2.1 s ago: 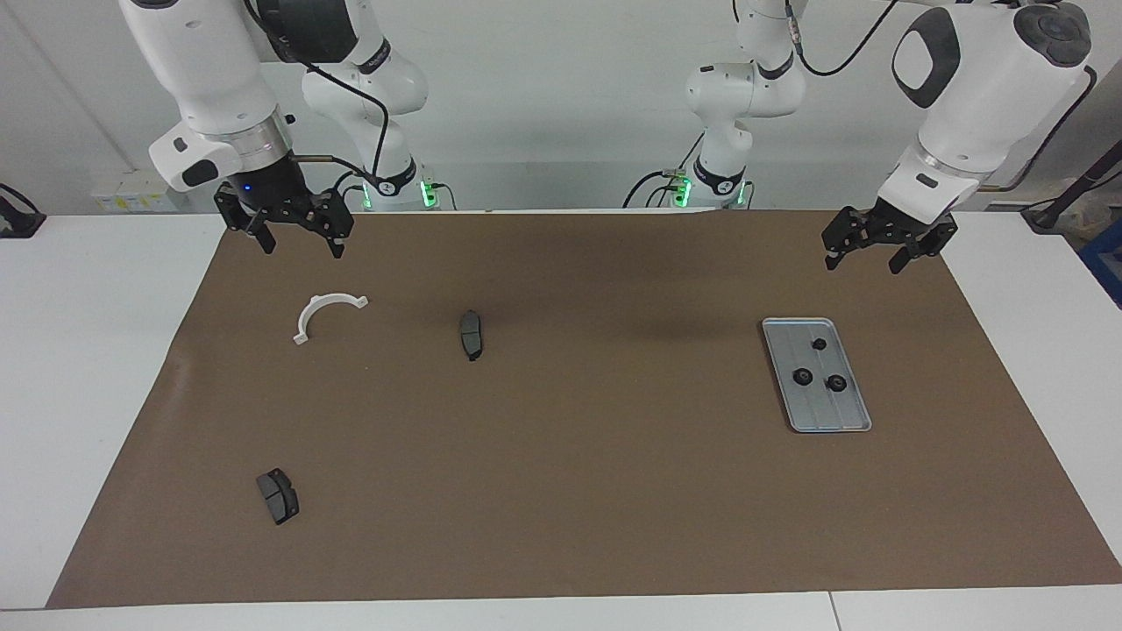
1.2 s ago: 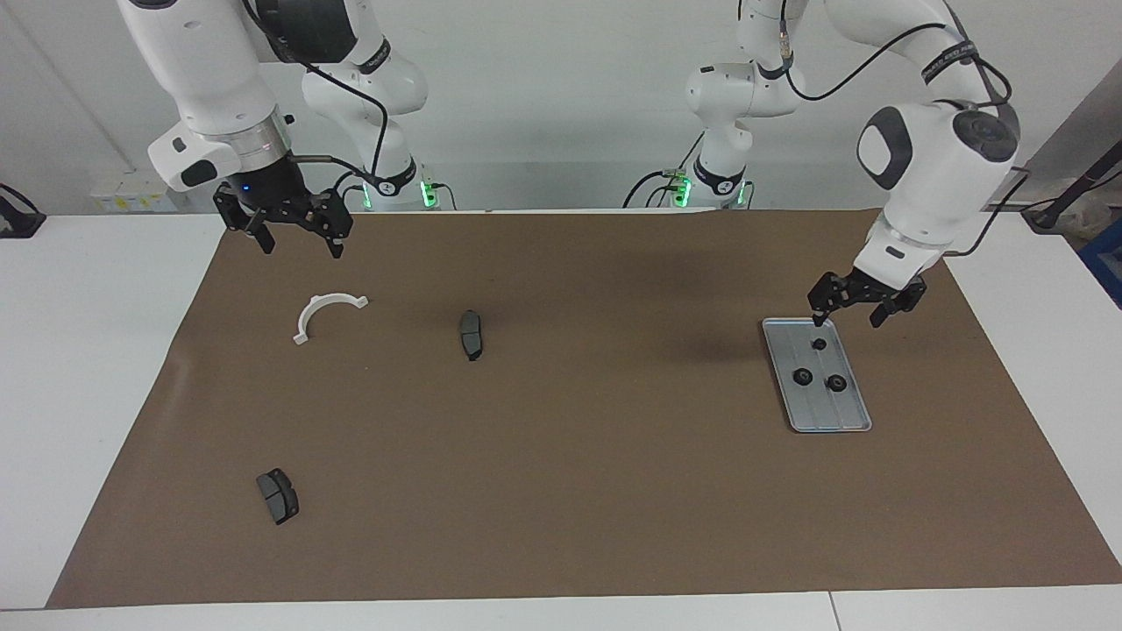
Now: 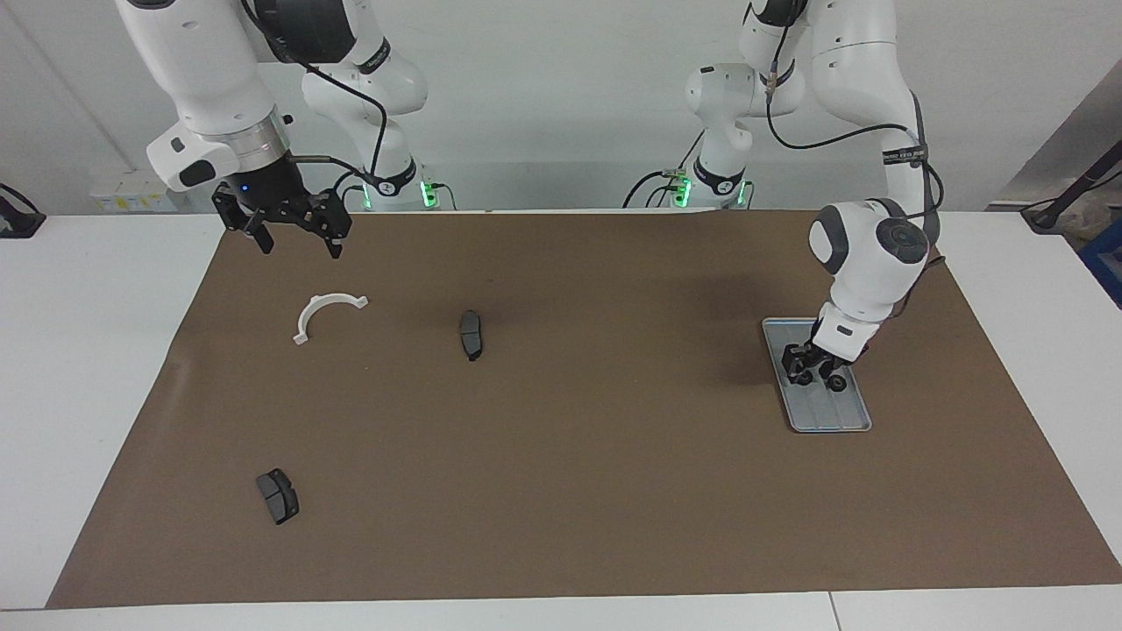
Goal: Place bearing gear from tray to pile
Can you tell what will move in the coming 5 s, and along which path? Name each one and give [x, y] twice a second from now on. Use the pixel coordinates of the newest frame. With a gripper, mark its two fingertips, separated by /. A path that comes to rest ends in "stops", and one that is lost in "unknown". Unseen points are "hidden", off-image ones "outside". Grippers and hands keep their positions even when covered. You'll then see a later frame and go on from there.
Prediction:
black bearing gear: [801, 375] [801, 375] [801, 375] [714, 377] [615, 353] [598, 349] stops
robot's left gripper: [794, 381]/[824, 376] [795, 385]/[815, 381] [799, 386]/[815, 383] [718, 386]/[734, 381] [617, 362]/[633, 358] [587, 354]/[616, 348] [665, 383]/[704, 367] [797, 390]/[837, 379] [825, 383]/[865, 377] [820, 383]/[849, 379] [826, 384]/[841, 382]
robot's right gripper: [271, 249]/[334, 253] [271, 248]/[334, 253] [272, 250]/[335, 255] [271, 251]/[335, 255] [272, 252]/[336, 256] [275, 252]/[339, 256] [279, 252]/[343, 256] [278, 253]/[342, 256] [324, 276]/[387, 276] [453, 321]/[510, 324] [530, 334]/[581, 341]

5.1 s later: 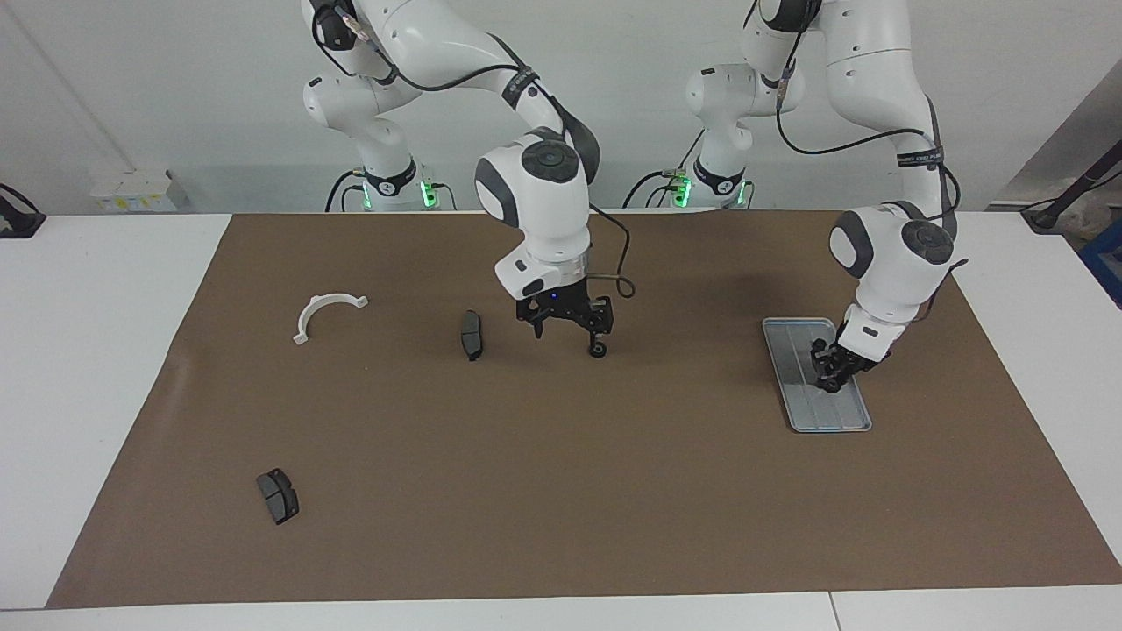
black bearing gear: [598, 349] [598, 349] [598, 349] [598, 349] [586, 351] [521, 355] [413, 357] [342, 369] [325, 379] [323, 387] [323, 387]
black bearing gear: [831, 384] [838, 389] [785, 391] [772, 389] [762, 388] [704, 377] [620, 356] stops
robot's left gripper: [826, 384]/[842, 382] [833, 391]/[850, 388] [780, 394]/[796, 390] [768, 392]/[784, 389] [766, 392]/[782, 388] [702, 385]/[718, 381] [610, 353]/[627, 351] [613, 357]/[657, 349] [757, 383]/[801, 370] [811, 362]/[853, 357] [811, 352]/[841, 349]
robot's right gripper: [541, 336]/[591, 344] [579, 352]/[625, 361] [580, 353]/[619, 361] [588, 351]/[609, 355] [588, 351]/[605, 354] [512, 358]/[530, 360] [402, 358]/[420, 358] [329, 370]/[348, 369] [316, 387]/[334, 386] [298, 388]/[340, 387] [372, 374]/[422, 375]

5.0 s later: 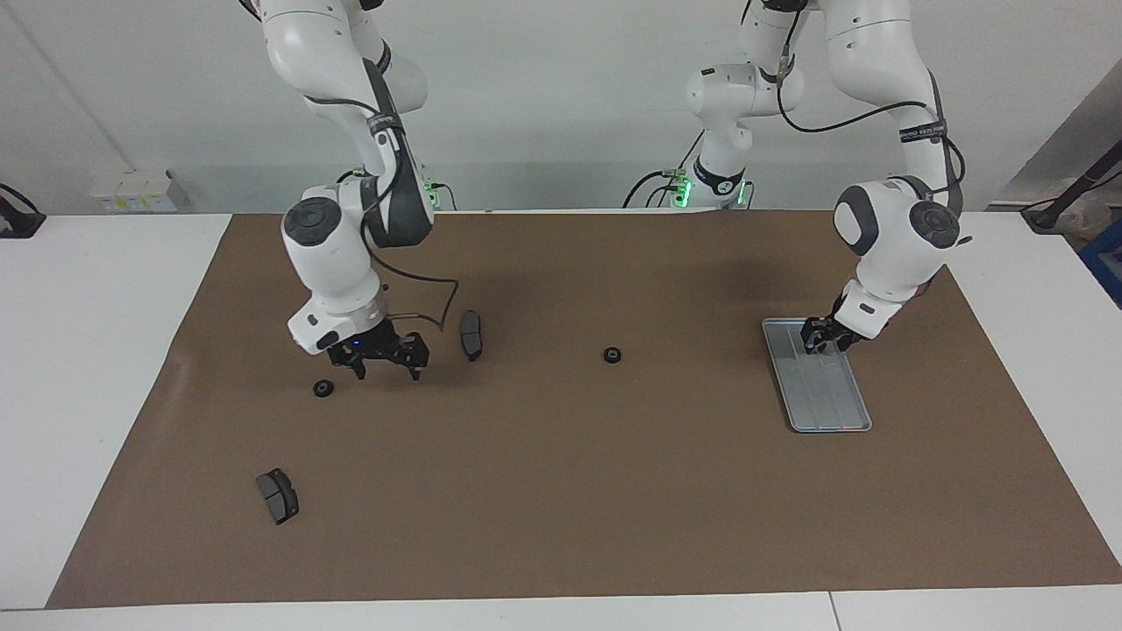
black bearing gear: [612, 354] [612, 354] [612, 354] [612, 354] [612, 354] [612, 354] [612, 354] [587, 362] [489, 360] [425, 354] [391, 349]
small black bearing gear: [819, 344] [819, 344] [819, 344] [817, 346] [828, 354] [824, 359] [821, 359] [795, 361] [686, 349] [630, 347] [607, 349]
robot's left gripper: [811, 352]/[842, 348] [808, 352]/[835, 349] [810, 351]/[831, 349] [816, 353]/[827, 351] [829, 362]/[840, 360] [823, 366]/[834, 364] [818, 367]/[829, 365] [805, 368]/[815, 366] [672, 358]/[682, 356] [604, 350]/[616, 348] [644, 368]/[685, 354]
robot's right gripper: [365, 376]/[415, 376] [463, 353]/[514, 354] [540, 348]/[590, 351] [583, 360]/[631, 365] [589, 358]/[636, 362] [591, 360]/[633, 363] [601, 363]/[622, 365] [587, 369]/[603, 371] [474, 371]/[491, 373] [400, 359]/[417, 359] [378, 355]/[406, 354]

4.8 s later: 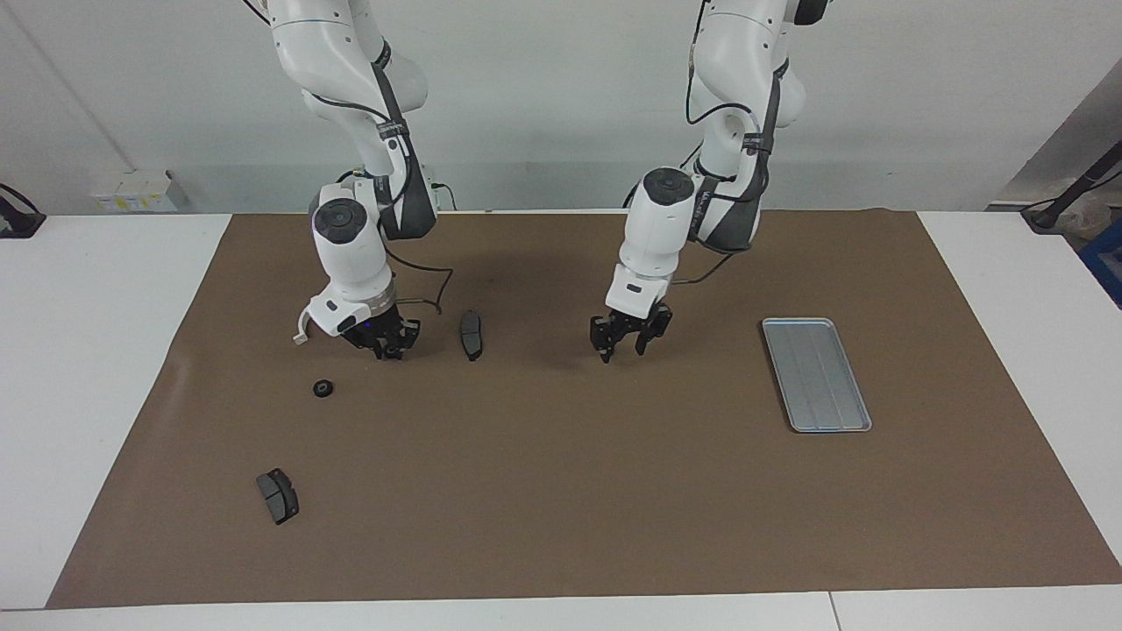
small black bearing gear: [607, 349] [607, 349] [607, 349] [607, 349] [607, 349] [607, 349] [607, 349] [604, 349] [547, 370] [461, 412] [396, 444]
robot's left gripper: [606, 361]/[634, 354] [755, 360]/[799, 346] [830, 309]/[879, 303] [833, 260]/[888, 255] [823, 263]/[878, 261] stops
robot's right gripper: [381, 356]/[399, 357] [392, 351]/[440, 349] [470, 339]/[521, 339] [552, 340]/[601, 344] [583, 354]/[630, 360] [584, 355]/[625, 360] [597, 355]/[619, 357] [599, 353]/[611, 354] [541, 371]/[554, 373] [440, 420]/[453, 422] [370, 453]/[383, 454]

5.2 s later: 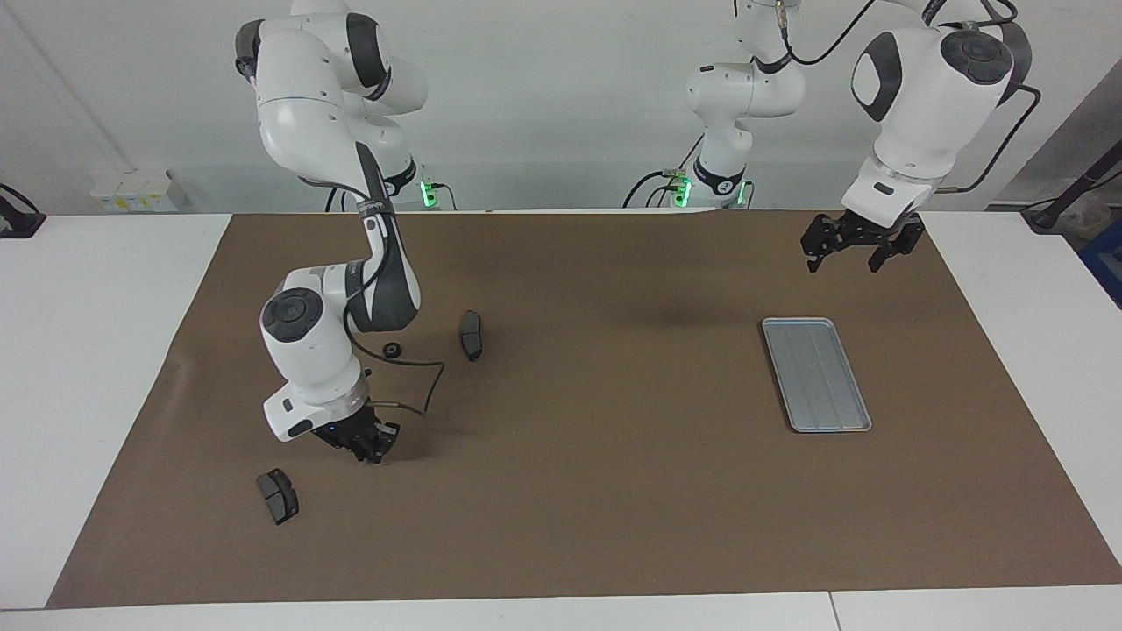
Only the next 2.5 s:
robot's right gripper: [363, 457]/[377, 458] [345, 450]/[395, 456] [329, 382]/[387, 387] [312, 306]/[374, 310] [291, 264]/[353, 271] [293, 252]/[353, 259]

